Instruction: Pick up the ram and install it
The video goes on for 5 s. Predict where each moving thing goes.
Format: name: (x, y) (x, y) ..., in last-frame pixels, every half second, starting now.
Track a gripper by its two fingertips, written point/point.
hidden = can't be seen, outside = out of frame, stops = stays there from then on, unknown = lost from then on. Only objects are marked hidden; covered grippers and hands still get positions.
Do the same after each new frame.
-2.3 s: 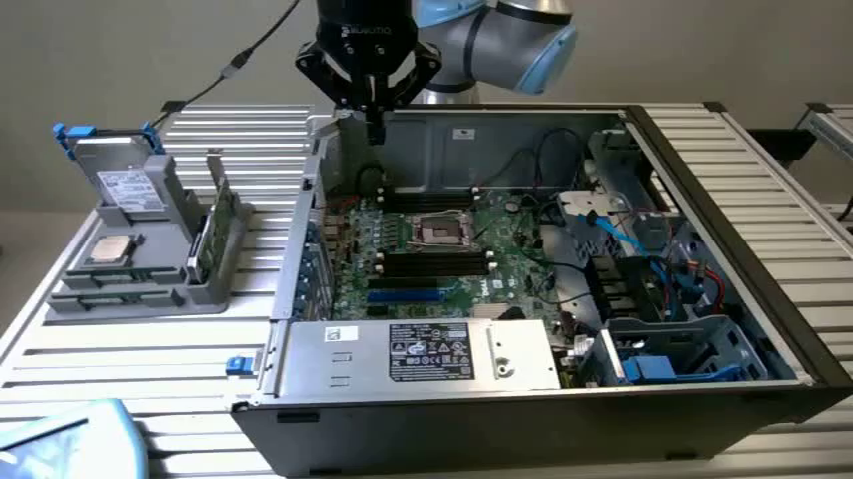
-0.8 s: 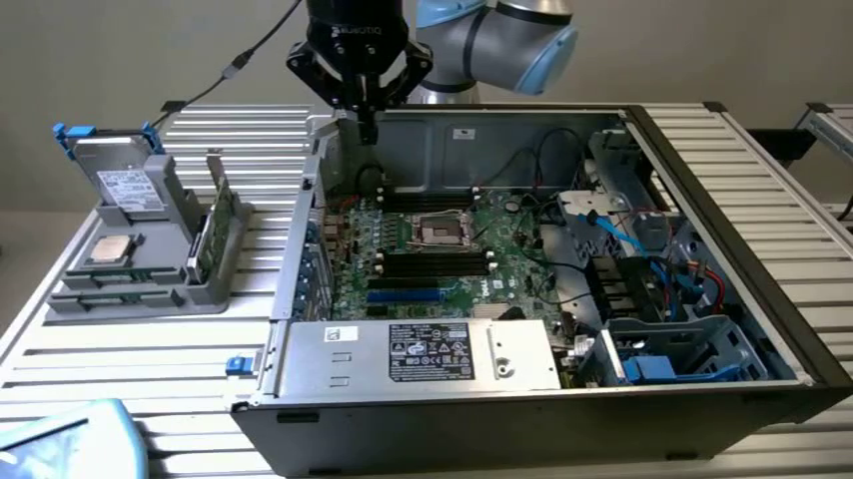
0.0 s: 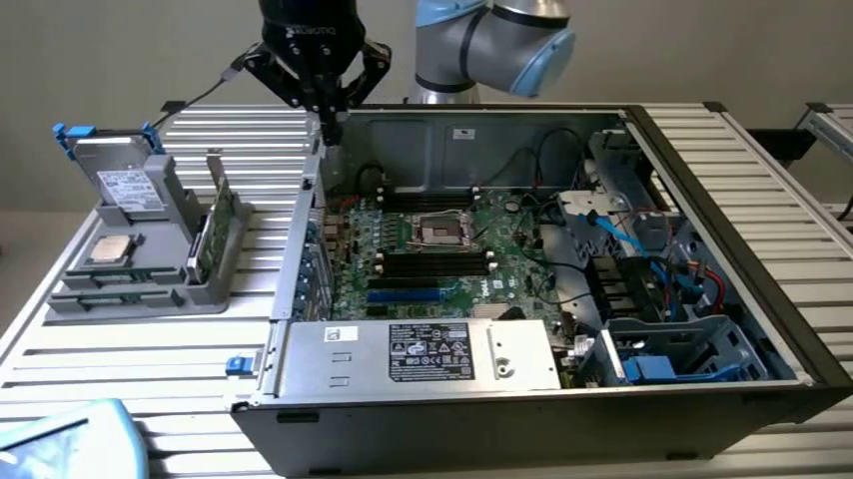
gripper: (334, 138)/(333, 138) (311, 138)/(311, 138) (289, 140)/(289, 140) (267, 144)/(267, 144) (245, 150)/(245, 150) (222, 155)/(222, 155) (199, 160)/(199, 160) (185, 165)/(185, 165) (179, 169)/(179, 169) (174, 172)/(174, 172) (169, 175)/(169, 175)

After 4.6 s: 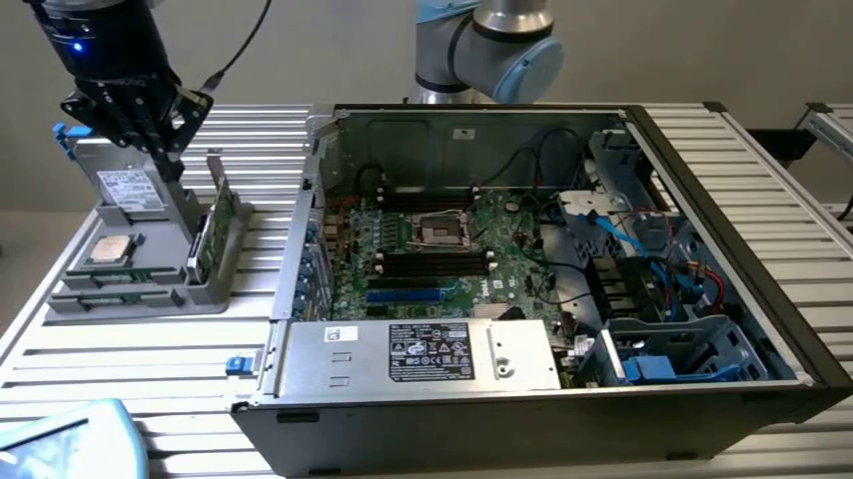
gripper: (173, 173)/(173, 173) (168, 176)/(168, 176) (161, 179)/(161, 179) (149, 183)/(149, 183) (132, 186)/(132, 186) (122, 189)/(121, 189) (115, 194)/(115, 194) (108, 201)/(108, 201) (100, 208)/(100, 208) (92, 215)/(92, 215) (84, 225)/(84, 225)

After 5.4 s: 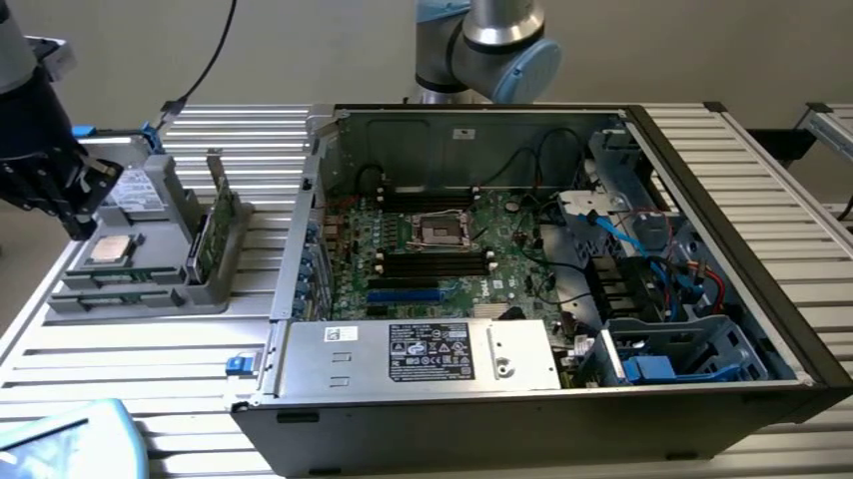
gripper: (83, 230)/(83, 230) (87, 236)/(87, 236) (88, 238)/(88, 238) (88, 238)/(88, 238) (88, 238)/(88, 238) (88, 239)/(87, 239) (87, 240)/(87, 240) (86, 242)/(86, 242) (86, 244)/(86, 245) (87, 248)/(87, 248) (89, 252)/(89, 252)

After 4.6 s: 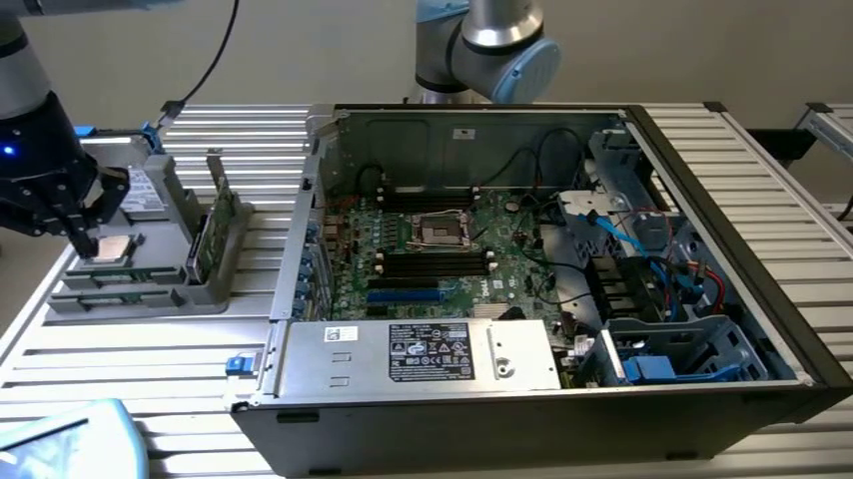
gripper: (88, 249)/(87, 249) (89, 253)/(89, 253) (91, 256)/(91, 256) (92, 258)/(91, 258) (92, 259)/(91, 259) (94, 259)/(94, 259) (99, 257)/(99, 258) (102, 256)/(102, 256) stops

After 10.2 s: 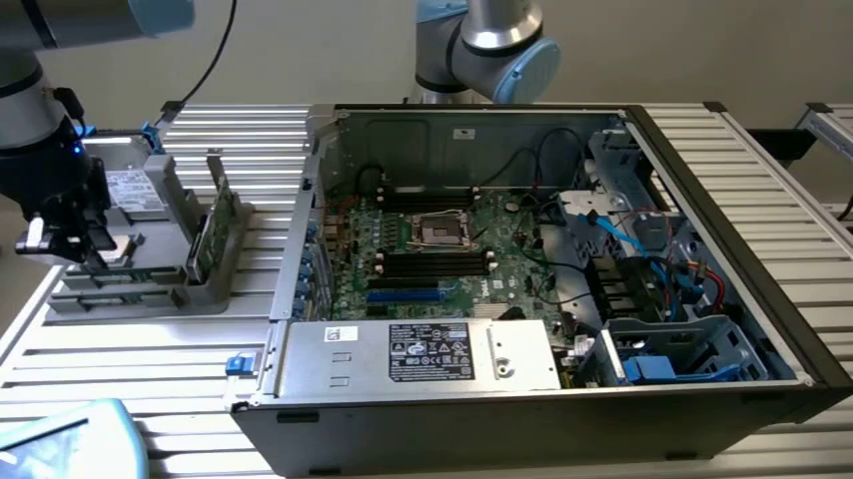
gripper: (101, 250)/(94, 265) (104, 252)/(96, 270) (108, 257)/(100, 275) (111, 262)/(104, 280) (112, 267)/(105, 285) (113, 271)/(105, 289) (113, 275)/(106, 293) (116, 280)/(109, 299) (118, 285)/(111, 303) stops

